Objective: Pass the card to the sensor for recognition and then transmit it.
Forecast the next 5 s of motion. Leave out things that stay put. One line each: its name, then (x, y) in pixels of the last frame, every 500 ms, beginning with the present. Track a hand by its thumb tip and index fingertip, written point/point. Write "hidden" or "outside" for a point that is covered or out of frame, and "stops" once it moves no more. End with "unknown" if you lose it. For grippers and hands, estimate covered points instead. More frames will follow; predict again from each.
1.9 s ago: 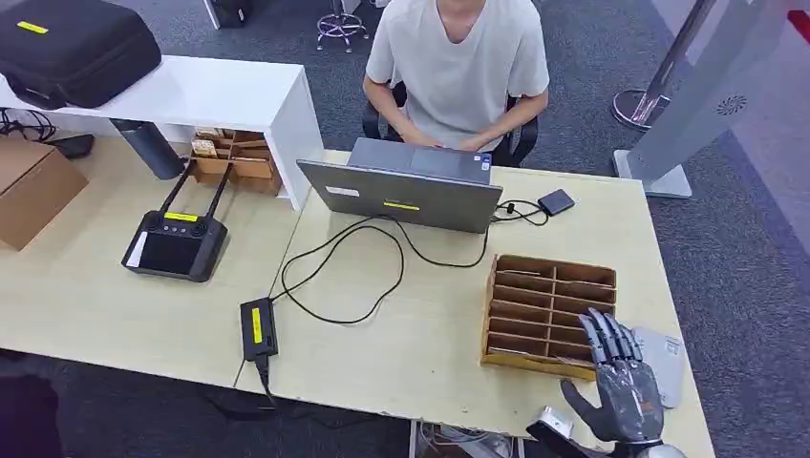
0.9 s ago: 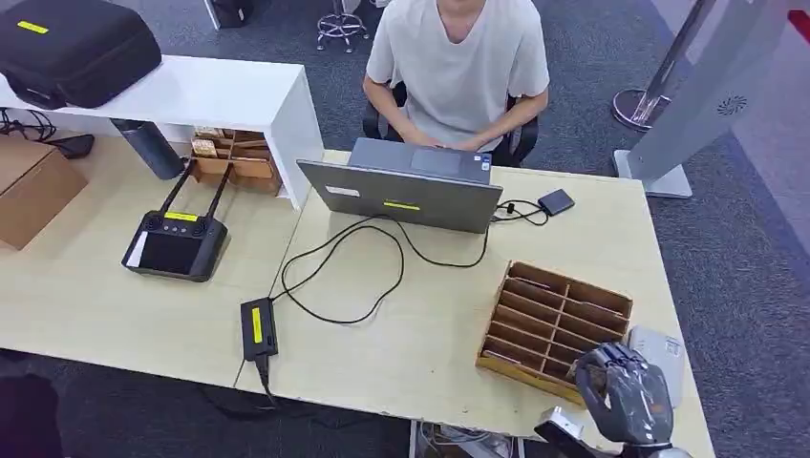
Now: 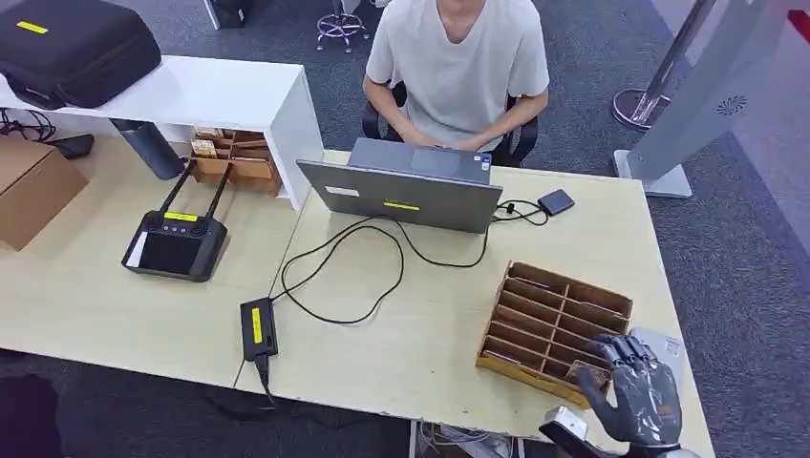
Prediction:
robot hand: (582, 372)/(587, 345) (577, 382)/(601, 312) (581, 384)/(607, 314) (586, 384)/(606, 323) (591, 381)/(597, 342) (594, 381)/(601, 338) (603, 374)/(599, 361) (595, 381)/(603, 338) (591, 365)/(614, 296) (594, 322)/(618, 253) (609, 324)/(623, 254)

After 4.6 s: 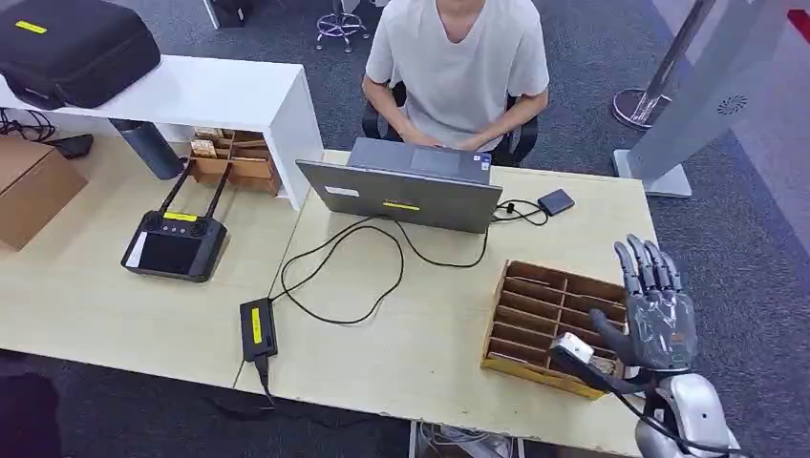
robot hand: (595, 312)/(619, 244) (613, 327)/(624, 257) (634, 329)/(633, 257) (654, 326)/(627, 256) (659, 321)/(624, 251) (651, 318)/(620, 246) (612, 326)/(607, 246) (613, 333)/(604, 252) (604, 324)/(597, 245) (604, 315)/(597, 248) (604, 307)/(597, 252)

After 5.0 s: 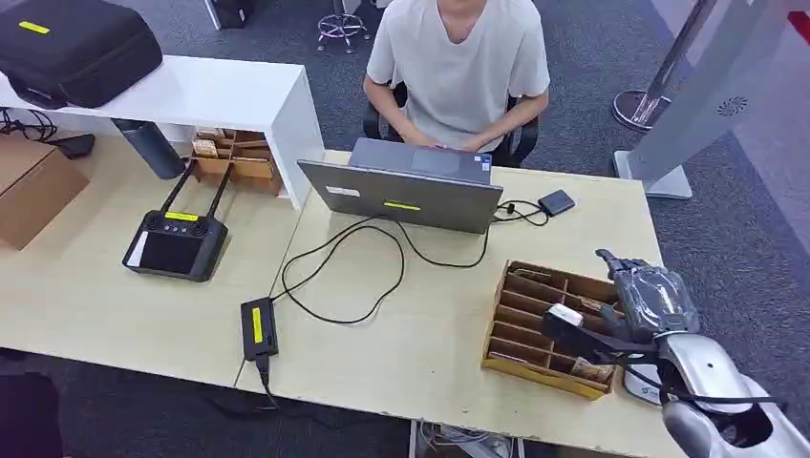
robot hand: (604, 307)/(597, 252) (596, 309)/(593, 244) (588, 311)/(588, 237) (580, 312)/(583, 229) (562, 328)/(563, 244) (545, 344)/(543, 259) (534, 364)/(529, 276) (540, 392)/(536, 300) (523, 397)/(529, 308) (507, 402)/(522, 316) (497, 402)/(515, 318)
human hand on the left: (442, 143)/(440, 149) (444, 143)/(442, 149) (446, 142)/(444, 149) (448, 142)/(446, 149) (445, 143)/(443, 150) (443, 144)/(440, 151) (439, 146)/(437, 152) (433, 147)/(430, 153) (428, 147)/(425, 154) (423, 148)/(420, 155) (420, 148)/(416, 156)
human hand on the right: (449, 144)/(451, 152) (451, 144)/(451, 152) (452, 144)/(451, 152) (453, 144)/(452, 152) (455, 145)/(454, 152) (458, 146)/(456, 153) (460, 147)/(459, 153) (465, 144)/(463, 152) (477, 132)/(474, 139) (488, 119)/(484, 127) (523, 153)/(519, 161)

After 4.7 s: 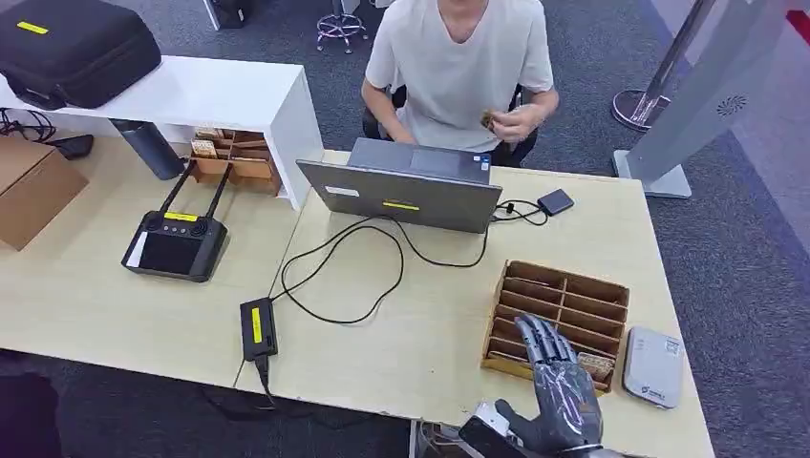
thin printed card: (509, 358) (509, 358) (509, 358) (509, 358) (509, 358) (509, 358) hidden hidden (504, 376) (505, 367) (505, 367)
robot hand: (500, 404)/(519, 319) (496, 401)/(513, 318) (491, 399)/(507, 317) (483, 398)/(497, 318) (479, 401)/(491, 321) (479, 402)/(490, 321) (486, 386)/(486, 353) (483, 383)/(483, 372) (481, 386)/(480, 362) (478, 392)/(480, 343) (480, 392)/(481, 343)
human hand on the left: (421, 148)/(418, 156) (419, 149)/(415, 157) (417, 149)/(413, 158) (415, 149)/(411, 158) (415, 149)/(411, 158) (419, 146)/(416, 155) (436, 142)/(434, 150) (449, 140)/(443, 148) stops
human hand on the right: (492, 114)/(489, 121) (543, 179)/(539, 187) (595, 244)/(589, 253) (616, 295)/(610, 304) (612, 259)/(622, 278) (483, 152)/(483, 167) (448, 135)/(444, 143) (452, 140)/(447, 148) stops

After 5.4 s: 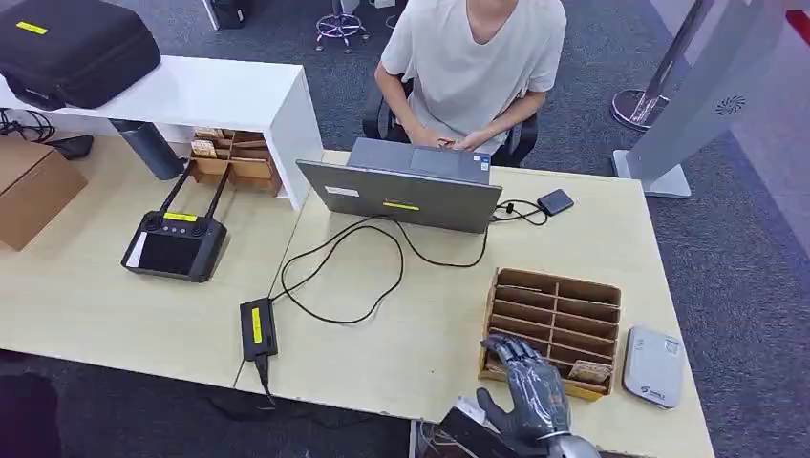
thin printed card: (505, 367) (505, 367) (505, 367) (505, 367) (505, 367) (507, 372) (508, 372) (523, 336) (587, 196) (591, 160) (595, 123)
robot hand: (481, 391)/(482, 343) (495, 392)/(497, 344) (506, 392)/(509, 344) (507, 387)/(507, 353) (510, 384)/(506, 359) (513, 375)/(508, 367) (514, 375)/(509, 366) (532, 340)/(526, 329) (602, 203)/(597, 192) (604, 168)/(600, 154) (607, 132)/(603, 115)
human hand on the left: (449, 140)/(443, 148) (449, 140)/(443, 148) (449, 140)/(443, 148) (449, 140)/(443, 148) (449, 140)/(443, 148) (449, 140)/(443, 148) (449, 140)/(443, 148) (449, 140)/(443, 148) (443, 141)/(439, 149) (429, 143)/(425, 152) (416, 145)/(412, 155)
human hand on the right: (452, 140)/(447, 148) (452, 140)/(447, 148) (452, 140)/(447, 148) (452, 140)/(447, 148) (452, 140)/(447, 148) (452, 140)/(447, 148) (452, 140)/(447, 148) (452, 141)/(447, 148) (460, 139)/(457, 145) (510, 123)/(512, 130) (559, 108)/(568, 114)

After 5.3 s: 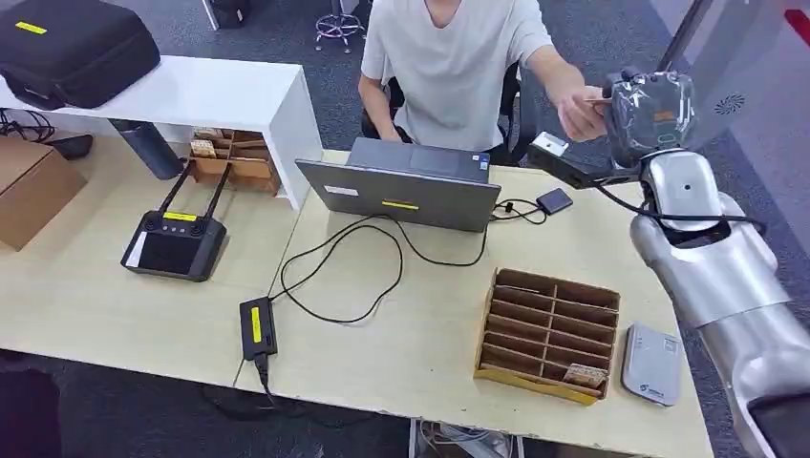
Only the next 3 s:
thin printed card: (597, 101) (542, 92) hidden hidden hidden hidden hidden
robot hand: (609, 111)/(605, 92) (626, 137)/(630, 57) (662, 146)/(671, 59) outside outside outside outside
human hand on the left: (408, 147)/(404, 157) (414, 146)/(410, 156) (432, 145)/(428, 153) (446, 144)/(442, 151) (452, 138)/(447, 145) (438, 138)/(434, 151) (430, 140)/(428, 157)
human hand on the right: (589, 99)/(601, 105) (510, 113)/(504, 120) (460, 146)/(458, 153) stops

